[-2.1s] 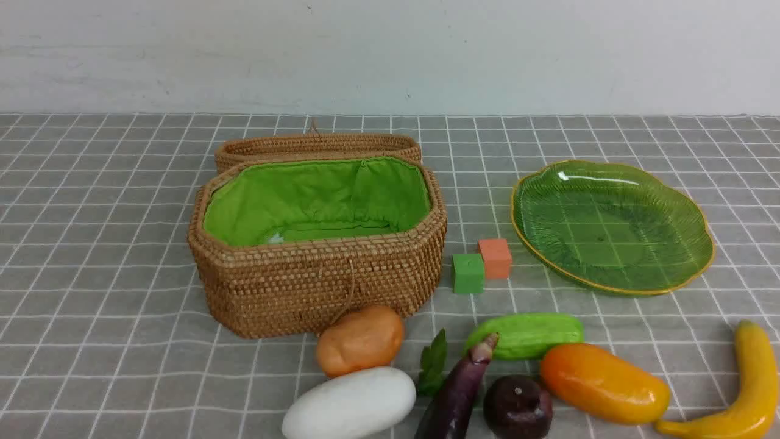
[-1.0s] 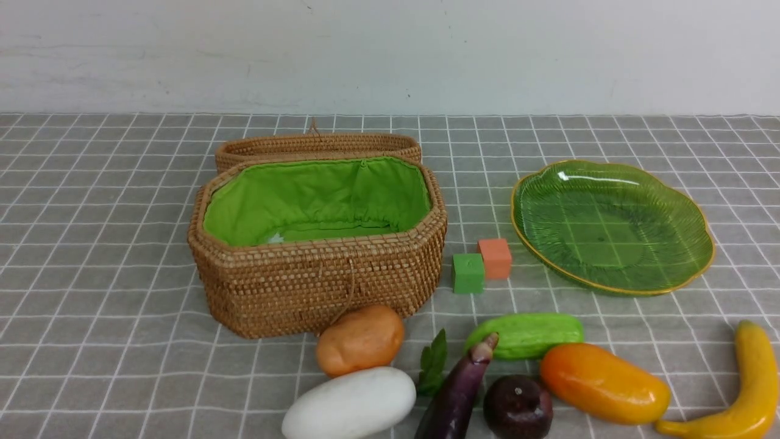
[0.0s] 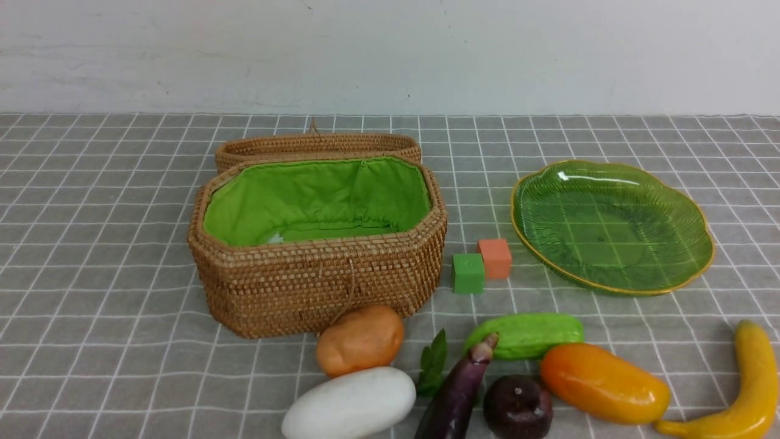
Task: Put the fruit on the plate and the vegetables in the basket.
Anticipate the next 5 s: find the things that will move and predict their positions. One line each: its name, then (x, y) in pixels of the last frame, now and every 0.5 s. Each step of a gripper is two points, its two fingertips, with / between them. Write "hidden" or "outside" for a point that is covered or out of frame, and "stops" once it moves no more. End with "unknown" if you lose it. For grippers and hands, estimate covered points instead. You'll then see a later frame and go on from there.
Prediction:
orange mango: (604, 383) (604, 383) (604, 383) (624, 316) (655, 204) (622, 214) (584, 224) (584, 214) (588, 207) stops
yellow banana: (747, 399) (747, 399) (747, 399) (747, 399) (747, 399) (747, 399) (747, 399) (749, 323) (708, 228) (640, 255) (633, 253)
robot's right gripper: outside (736, 335)/(776, 323) (606, 402)/(638, 343) (609, 420)/(633, 370) (637, 220)/(688, 212) (600, 213)/(653, 226) (722, 279)/outside (737, 370)/(774, 387) (682, 175)/(711, 186) (644, 209)/(700, 234) (526, 366)/(589, 358)

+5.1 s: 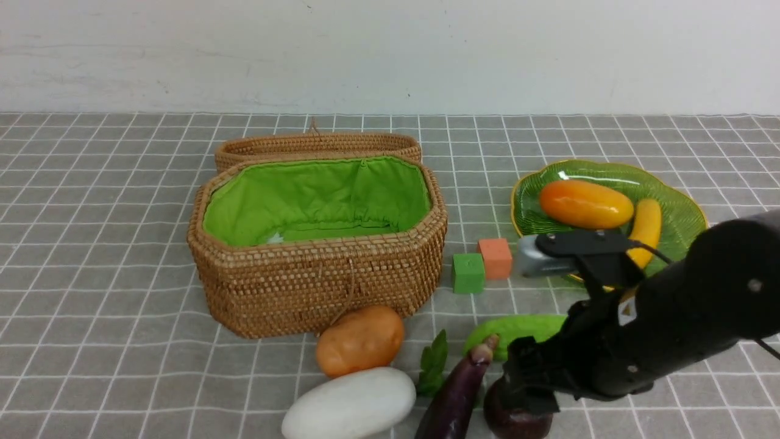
dark purple round fruit: (518, 407) (518, 407) (575, 298) hidden hidden hidden (579, 234) stops
green cucumber: (526, 337) (526, 337) (526, 337) (526, 337) (526, 337) (526, 337) (523, 354) (524, 238) (384, 139) hidden hidden
purple eggplant: (455, 398) (455, 398) (455, 398) (455, 398) (455, 398) (455, 398) (452, 400) (507, 424) (549, 433) (556, 434) (556, 434)
robot's right gripper: (504, 395)/(566, 382) (491, 428)/(541, 411) (540, 353)/(594, 337) (591, 201)/(637, 206) (592, 214)/(648, 223) (562, 356)/(562, 299) (543, 388)/(539, 350) (580, 281)/(582, 241) (387, 169)/(401, 135) (346, 198)/(382, 162) (582, 138)/(620, 124)

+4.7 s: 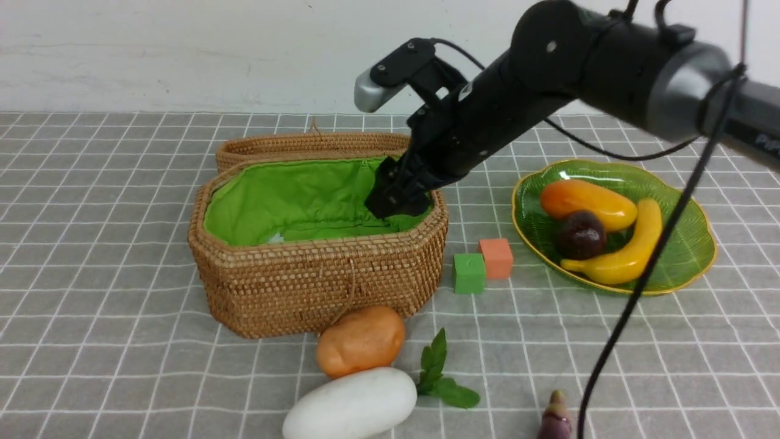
purple eggplant: (556, 434) (556, 434) (556, 434) (556, 434) (477, 241) (402, 165) (388, 200) stops
robot's right gripper: (378, 205)/(412, 170) (638, 228)/(674, 232) (514, 434)/outside outside (462, 149)/(491, 150) (359, 121)/(397, 121) (455, 106)/(493, 87) (605, 194)/(605, 194) (644, 169)/(645, 169) outside outside

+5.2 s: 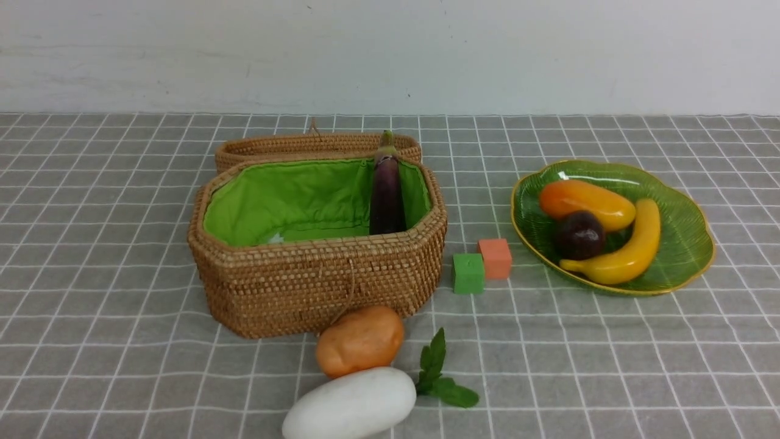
white radish with green leaves: (360, 401) (360, 401) (360, 401) (360, 401) (360, 401) (369, 402) (380, 401) (377, 385) (351, 297) (297, 185) (296, 208)
robot's left gripper: outside outside outside outside outside/(5, 287) (247, 396)/outside (319, 420)/outside (313, 405)/outside (241, 245)/(284, 273) (238, 214)/(281, 234) (220, 221)/(282, 254)

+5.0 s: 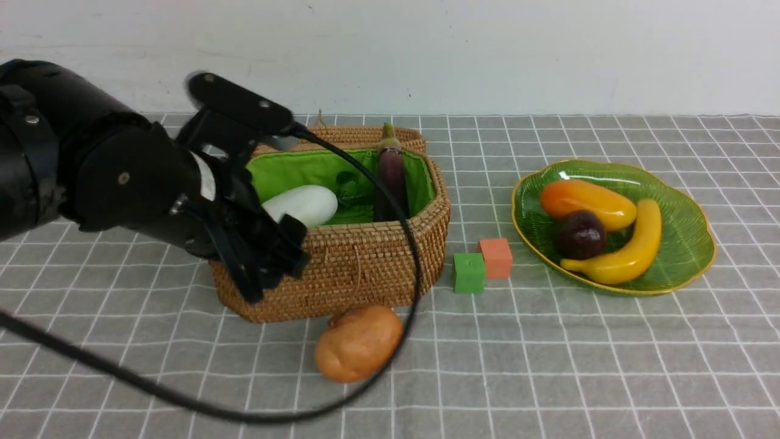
orange-brown potato: (358, 343) (358, 343) (366, 342) (373, 341) (372, 316) (251, 76) (317, 172) (350, 212) stops
robot's left gripper: (229, 224)/(290, 258) (333, 333)/(383, 373) (347, 325)/(384, 360) (358, 305)/(410, 347) (350, 311)/(394, 347) (225, 102)/(289, 111) (291, 186)/(350, 184) (42, 100)/(95, 95) outside outside outside

